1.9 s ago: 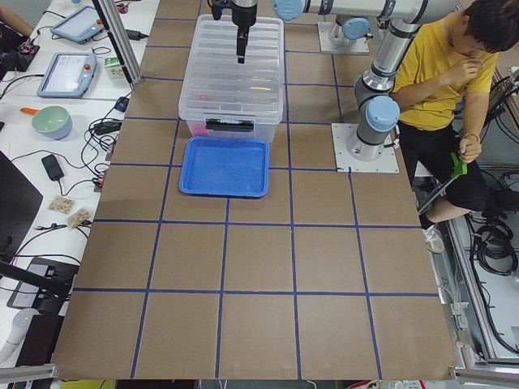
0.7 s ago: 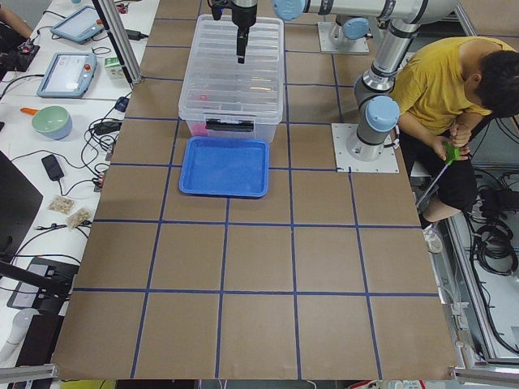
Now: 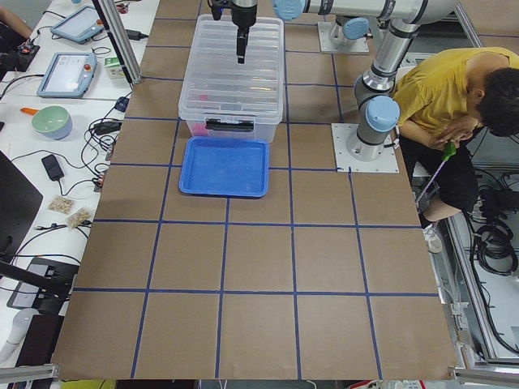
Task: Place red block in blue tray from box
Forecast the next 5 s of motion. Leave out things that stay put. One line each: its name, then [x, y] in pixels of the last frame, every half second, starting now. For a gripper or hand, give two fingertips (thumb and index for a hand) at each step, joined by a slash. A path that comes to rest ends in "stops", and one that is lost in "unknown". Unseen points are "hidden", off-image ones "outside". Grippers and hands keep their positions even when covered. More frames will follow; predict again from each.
clear plastic box lid: [235, 65] [235, 64] [235, 63] [236, 58] [236, 52] [237, 45] [237, 41] [238, 38] stops
human hand on the left: [451, 139]/[448, 149] [454, 136]/[453, 146] [456, 132]/[458, 143] [455, 137]/[455, 148] [453, 140]/[451, 150] [449, 139]/[447, 148] [451, 138]/[448, 146] [452, 139]/[449, 147] [453, 140]/[451, 149] stops
human hand on the right: [445, 132]/[439, 142] [448, 129]/[444, 139] [450, 126]/[449, 136] [453, 128]/[449, 138] [455, 128]/[450, 138] [455, 126]/[450, 136] [453, 126]/[449, 136] [454, 129]/[451, 138] [457, 132]/[454, 141] stops
robot's right gripper: [234, 16]/[236, 6] [234, 21]/[236, 10] [234, 22]/[236, 12] [233, 19]/[235, 8] [232, 13]/[235, 3] [232, 8]/outside [232, 4]/outside [233, 1]/outside outside outside outside

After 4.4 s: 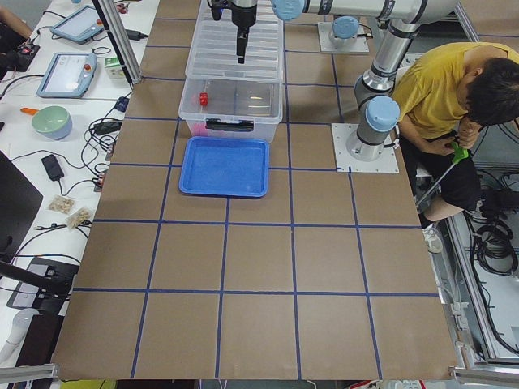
human hand on the left: [454, 142]/[453, 152] [455, 141]/[453, 150] [455, 140]/[453, 149] [455, 139]/[452, 148] [453, 139]/[450, 149] [451, 139]/[448, 149] [450, 140]/[447, 150] [452, 140]/[451, 150] [449, 140]/[449, 149] [446, 139]/[447, 148] [442, 150]/[441, 158]
human hand on the right: [460, 135]/[457, 144] [460, 135]/[457, 143] [460, 134]/[457, 142] [459, 133]/[457, 142] [456, 132]/[454, 140] [453, 131]/[451, 139] [452, 130]/[450, 138] [456, 133]/[455, 141] [453, 131]/[453, 139] [450, 128]/[450, 136] [446, 127]/[446, 136]
robot's left gripper: [241, 64]/[243, 49] [241, 65]/[244, 49] [238, 81]/[240, 65] [236, 102]/[238, 85] [239, 112]/[241, 96] [242, 118]/[243, 102] [246, 122]/[247, 107] [246, 126]/[247, 110] [247, 129]/[247, 113] [246, 132]/[246, 117] [245, 127]/[245, 121]

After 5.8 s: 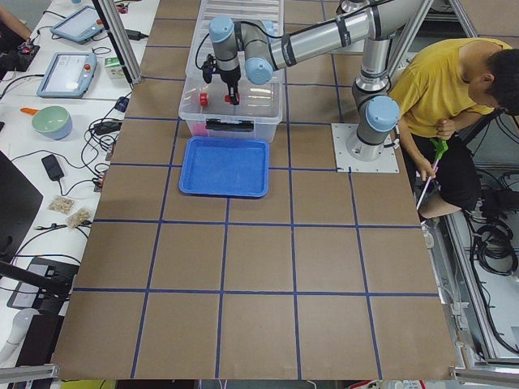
clear plastic box lid: [238, 35] [238, 35] [238, 35] [238, 35] [238, 35] [238, 35] [238, 36] [238, 39] [237, 45] [236, 53] [235, 60]
red block: [232, 99] [222, 89] [222, 111] [223, 137] [224, 162] [224, 167] stops
green-handled reacher tool: [431, 173] [431, 171] [433, 167] [437, 163] [440, 159] [440, 157] [439, 157] [435, 160] [432, 163] stops
human hand on the left: [434, 169]/[431, 177] [432, 169]/[429, 178] [435, 165]/[432, 173] [439, 160]/[436, 168] [444, 155]/[439, 162] [445, 151]/[440, 158] [445, 150]/[441, 156] [441, 153]/[437, 159] [439, 154]/[435, 161] stops
human hand on the right: [439, 126]/[438, 135] [439, 129]/[437, 138] [443, 124]/[442, 133] [447, 118]/[447, 127] [451, 112]/[452, 121] [452, 109]/[452, 117] [450, 108]/[451, 116] [444, 115]/[444, 124] [440, 119]/[441, 128] stops
robot's left gripper: [236, 105]/[236, 99] [227, 96]/[227, 89] [223, 129]/[224, 122] [219, 162]/[221, 155] [226, 171]/[228, 164] [228, 174]/[230, 165] [224, 171]/[228, 151] [220, 130]/[224, 111] [229, 77]/[232, 60] [240, 61]/[242, 45] [241, 59]/[242, 43]
robot's right gripper: outside outside outside outside outside outside outside outside [243, 8]/outside [242, 15]/[243, 4] [242, 20]/[244, 9]

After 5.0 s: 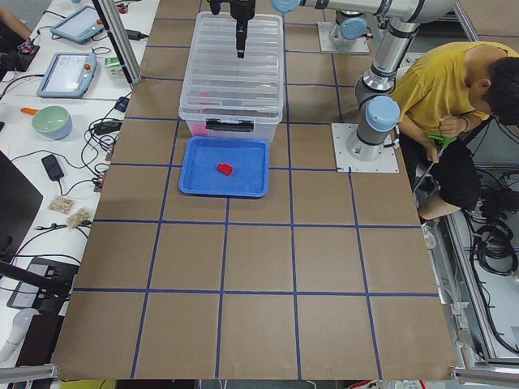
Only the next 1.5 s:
human hand on the left: [438, 156]/[434, 163] [435, 142]/[432, 150] [434, 135]/[432, 142] [435, 138]/[434, 146]
robot's right gripper: [242, 19]/[244, 9] [242, 21]/[244, 10] [238, 15]/[240, 4] outside

